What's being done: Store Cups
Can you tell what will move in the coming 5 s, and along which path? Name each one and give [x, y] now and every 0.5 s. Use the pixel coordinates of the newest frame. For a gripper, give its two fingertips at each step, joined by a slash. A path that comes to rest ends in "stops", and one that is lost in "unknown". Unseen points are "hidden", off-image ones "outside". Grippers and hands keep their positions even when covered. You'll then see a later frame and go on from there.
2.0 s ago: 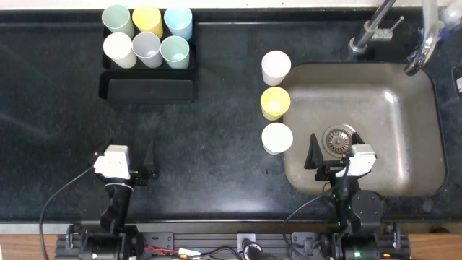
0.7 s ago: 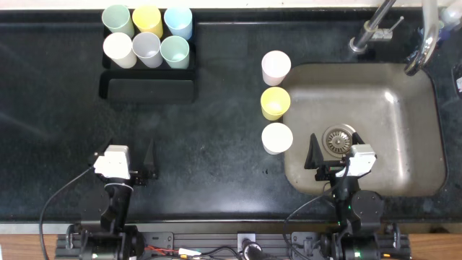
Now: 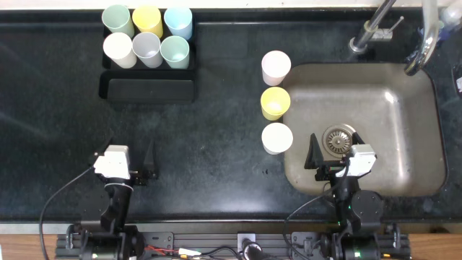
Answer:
pink cup: [276, 68] [276, 68] [276, 68] [276, 68] [276, 68] [276, 68] [276, 68] [273, 67] [244, 68] [184, 75] [123, 81]
robot's left gripper: [112, 139]/[150, 141] [113, 139]/[152, 144] [144, 41]/[179, 43] [232, 52]/[270, 58] [239, 51]/[276, 52] [243, 58]/[277, 58] [240, 63]/[273, 61] [241, 67]/[268, 65] [239, 51]/[239, 51] [93, 56]/[93, 56] [94, 94]/[95, 94]

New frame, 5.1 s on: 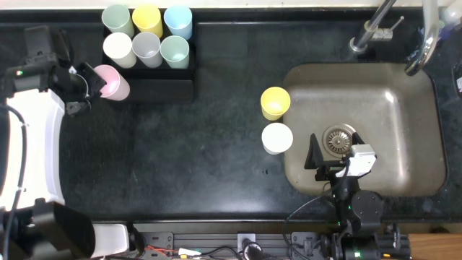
pink cup: [111, 82] [105, 72] [110, 75] [112, 80] [111, 82] [111, 82] hidden [111, 82] stops
robot's left gripper: [95, 94]/[95, 93] [91, 84]/[91, 84] [95, 86]/[95, 86] [99, 91]/[99, 91] [98, 93]/[98, 92] [87, 106]/[109, 80] [107, 61]/[138, 37] [244, 85]/[281, 87] [235, 99]/[269, 99] [241, 98]/[275, 98] [249, 103]/[266, 102]

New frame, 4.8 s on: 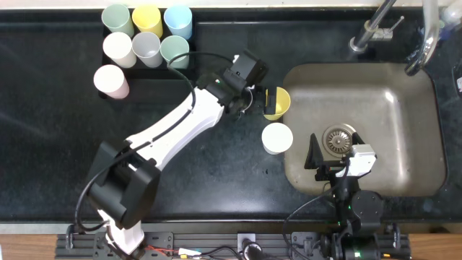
yellow cup: [275, 103] [272, 100] [170, 71] [144, 83] [138, 77] [139, 77] [139, 76] [141, 77] [145, 79] [142, 82] [142, 82]
robot's left gripper: [241, 103]/[274, 103] [258, 97]/[258, 97] [156, 76]/[156, 76] [129, 90]/[129, 90] [123, 84]/[123, 84] [124, 83]/[125, 83] [124, 80]/[124, 80] [125, 83]/[125, 83] [130, 85]/[130, 85] [122, 91]/[133, 83] [107, 92]/[135, 69]

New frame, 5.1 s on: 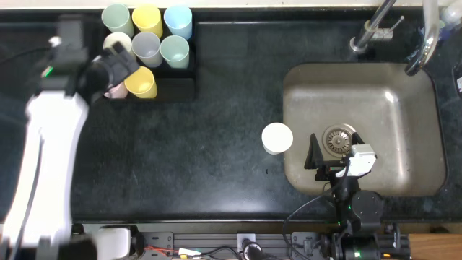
robot's left gripper: [98, 88]/[127, 63] [73, 144]/[105, 125] [92, 134]/[129, 126] [102, 138]/[141, 139] stops
robot's right gripper: [314, 135]/[352, 133] [315, 135]/[353, 133] [315, 135]/[353, 133] [315, 135]/[353, 133] [315, 135]/[353, 133] [315, 135]/[353, 133] [313, 136]/[350, 133] [334, 119]/[384, 116] [303, 123]/[342, 114] [286, 135]/[316, 116] [283, 132]/[310, 114]

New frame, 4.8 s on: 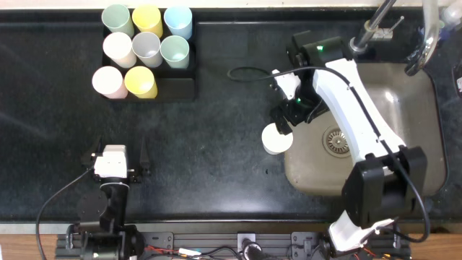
white cup: [277, 138] [277, 138] [279, 131] [274, 74] [242, 48] [203, 59] [186, 68] [178, 81] [179, 79] [183, 81] [186, 83]
robot's right gripper: [283, 132]/[312, 114] [284, 131]/[310, 111] [295, 125]/[297, 123] [285, 58]/[285, 58] [261, 46]/[261, 46] [217, 54]/[217, 54] [201, 63]/[201, 63] [192, 75]/[192, 75] [192, 73]/[192, 73] [197, 75]/[197, 75] [198, 76]/[198, 76]

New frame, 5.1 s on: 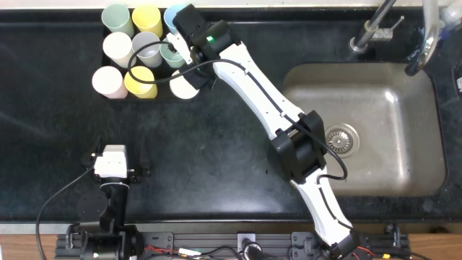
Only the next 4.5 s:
white cup: [185, 83] [180, 81] [176, 78] stops
robot's right gripper: [197, 77]/[199, 75] [186, 87]/[209, 64] [222, 85]/[252, 63] [322, 109]/[360, 112] [346, 105]/[391, 107] [339, 117]/[383, 119] [324, 136]/[363, 134] [330, 130]/[372, 130] [321, 132]/[363, 128] [321, 132]/[362, 128]

